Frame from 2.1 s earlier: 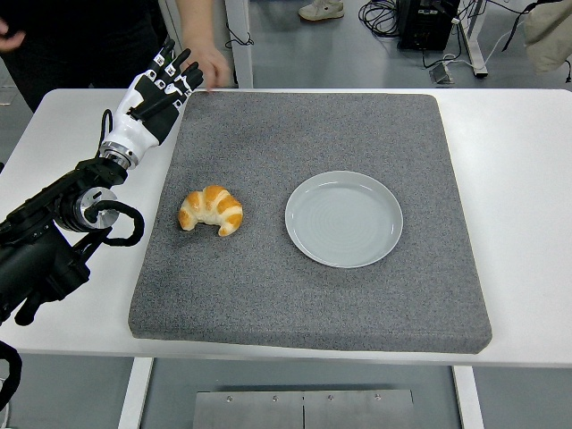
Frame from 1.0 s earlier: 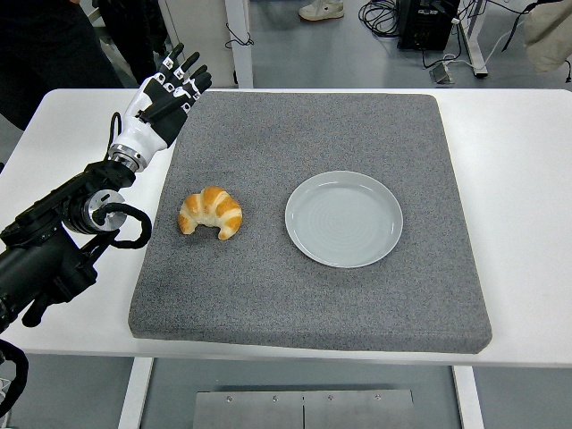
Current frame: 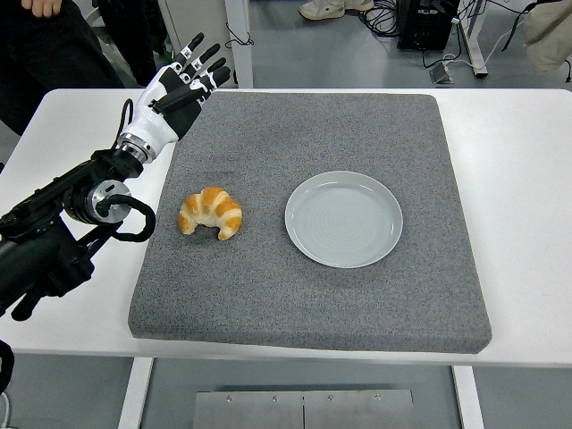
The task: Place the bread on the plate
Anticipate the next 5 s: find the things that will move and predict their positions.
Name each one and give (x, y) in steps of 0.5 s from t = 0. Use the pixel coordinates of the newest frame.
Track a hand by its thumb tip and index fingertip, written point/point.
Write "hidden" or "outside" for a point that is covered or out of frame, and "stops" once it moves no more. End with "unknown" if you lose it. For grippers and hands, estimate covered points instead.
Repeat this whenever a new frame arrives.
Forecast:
croissant: (211, 211) (211, 211) (211, 211) (211, 211) (211, 211) (211, 211) (211, 211) (211, 211) (212, 211) (211, 201) (204, 160)
black and white robot hand: (212, 87)/(202, 35) (223, 81)/(219, 28) (226, 129)/(234, 58) (168, 179)/(198, 100) (170, 212)/(204, 133) (192, 227)/(223, 151) (206, 235)/(235, 161) (211, 239)/(240, 166) (218, 232)/(243, 172) (219, 218)/(239, 181) (211, 176)/(229, 148)
human hand on the right: (26, 8)/(38, 16) (58, 11)/(74, 31) (46, 23)/(59, 31) (37, 31)/(47, 42) (36, 34)/(46, 45) (34, 35)/(45, 47) (29, 34)/(42, 48) (32, 34)/(43, 48) stops

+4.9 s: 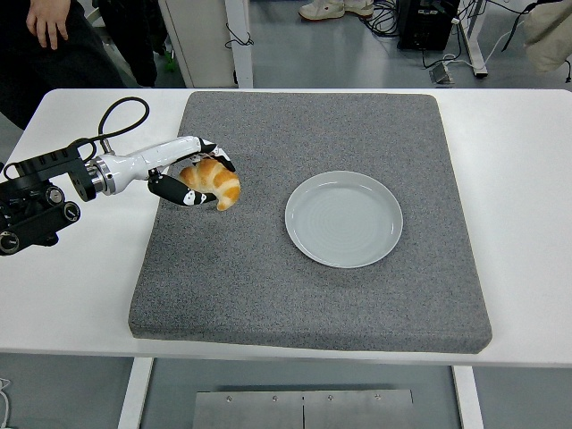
croissant: (210, 181) (184, 80) (222, 20) (306, 106) (355, 185) (339, 200) (335, 210) (334, 210) (334, 205) stops
black and white robot hand: (216, 198)/(234, 171) (193, 96)/(211, 66) (230, 40)/(252, 5) (310, 122)/(336, 96) (359, 198)/(387, 177) (344, 212)/(368, 190) (341, 223)/(364, 201) (340, 227)/(368, 187) (343, 220)/(376, 149) (376, 174)/(393, 86) (329, 66)/(315, 15)
human hand on the right: (34, 34)/(44, 47) (35, 31)/(45, 41) (41, 33)/(50, 45) (36, 32)/(45, 42) (36, 38)/(49, 45) (38, 41)/(55, 45) (49, 41)/(61, 38) (48, 42)/(63, 39) (47, 43)/(62, 38) (40, 45)/(57, 41) (41, 44)/(56, 44)

